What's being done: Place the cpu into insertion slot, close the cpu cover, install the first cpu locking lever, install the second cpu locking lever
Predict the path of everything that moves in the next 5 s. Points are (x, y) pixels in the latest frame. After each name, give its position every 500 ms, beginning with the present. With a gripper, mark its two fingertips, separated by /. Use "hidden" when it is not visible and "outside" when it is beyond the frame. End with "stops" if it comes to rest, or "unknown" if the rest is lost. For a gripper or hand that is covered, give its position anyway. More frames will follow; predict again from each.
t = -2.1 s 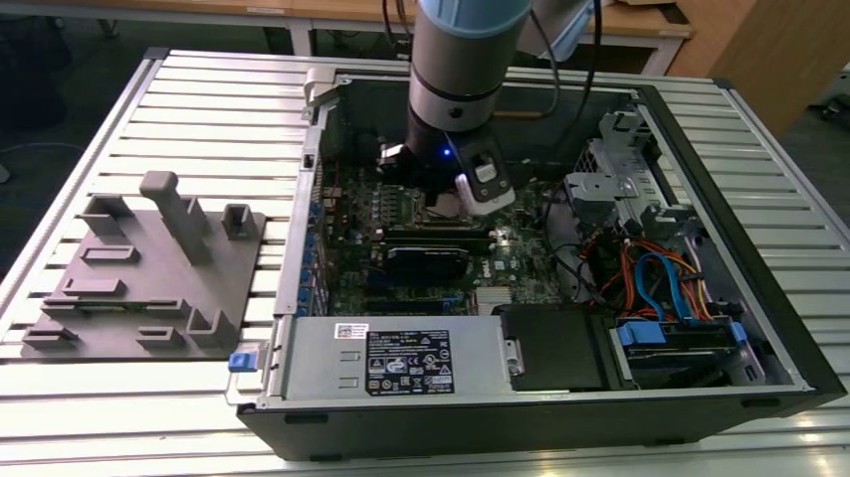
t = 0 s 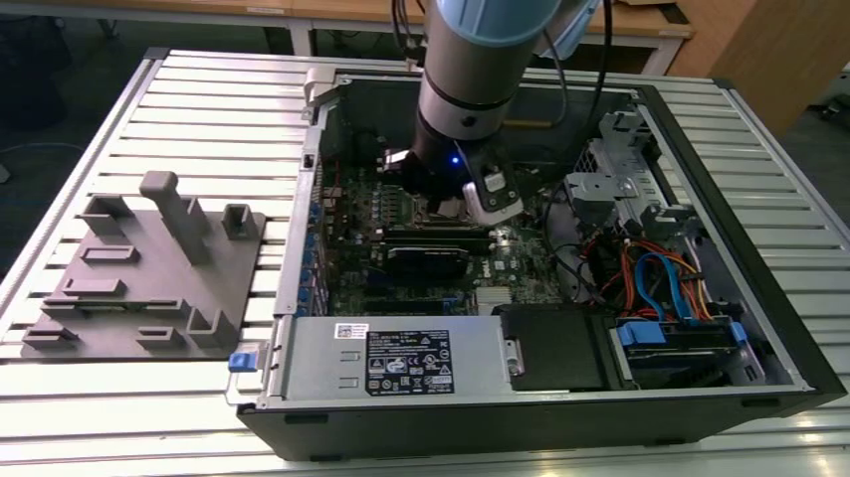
gripper: (432, 218)/(431, 218) (428, 222)/(428, 222) (422, 226)/(422, 226) (421, 229)/(420, 229) (419, 232)/(419, 232) (415, 235)/(415, 235) stops

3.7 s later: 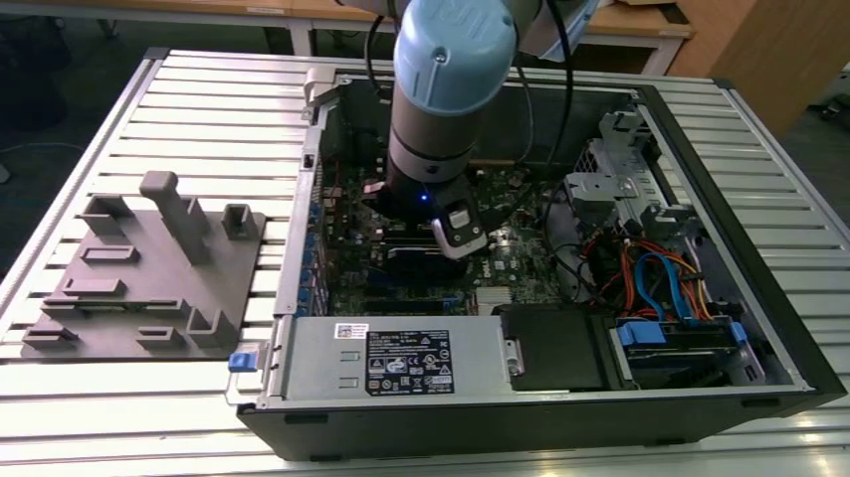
gripper: (411, 237)/(411, 237) (411, 236)/(411, 236) (410, 236)/(410, 236) (409, 235)/(409, 235) (409, 235)/(408, 235) (408, 234)/(408, 234) (408, 233)/(407, 233) (407, 232)/(407, 232) (407, 230)/(406, 230) (407, 224)/(406, 224) (407, 220)/(406, 220)

